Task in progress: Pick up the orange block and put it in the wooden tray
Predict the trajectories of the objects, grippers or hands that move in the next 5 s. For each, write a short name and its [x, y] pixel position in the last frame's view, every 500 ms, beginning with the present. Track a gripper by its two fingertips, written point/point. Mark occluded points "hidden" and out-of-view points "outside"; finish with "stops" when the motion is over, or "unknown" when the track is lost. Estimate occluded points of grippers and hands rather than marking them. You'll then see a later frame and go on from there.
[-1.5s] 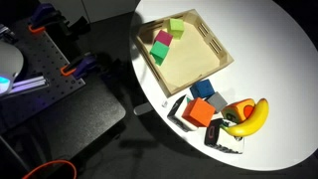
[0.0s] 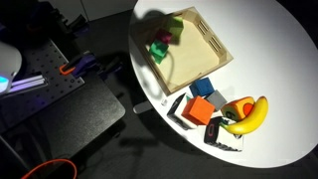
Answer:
gripper: outside outside [230, 17]/outside [229, 45]/[206, 13] [215, 68]/[197, 40] [212, 83]/[196, 56] [212, 97]/[195, 70] [213, 107]/[195, 79] [217, 109]/[198, 82] [224, 110]/[203, 82] [223, 112]/[201, 84]

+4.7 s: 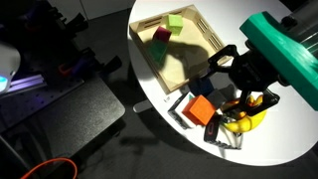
orange block: [199, 110] [199, 110] [199, 110] [197, 109] [198, 107] [198, 105] [211, 92] [215, 73] [207, 64] [197, 57] [187, 51]
gripper: [224, 110]/[203, 82] [222, 114]/[200, 85] [218, 117]/[197, 89] [211, 116]/[195, 94] [208, 114]/[196, 98] [211, 112]/[198, 94] [224, 96]/[210, 79] [229, 75]/[215, 59] [225, 59]/[213, 44] [227, 51]/[213, 33] [220, 49]/[202, 27]

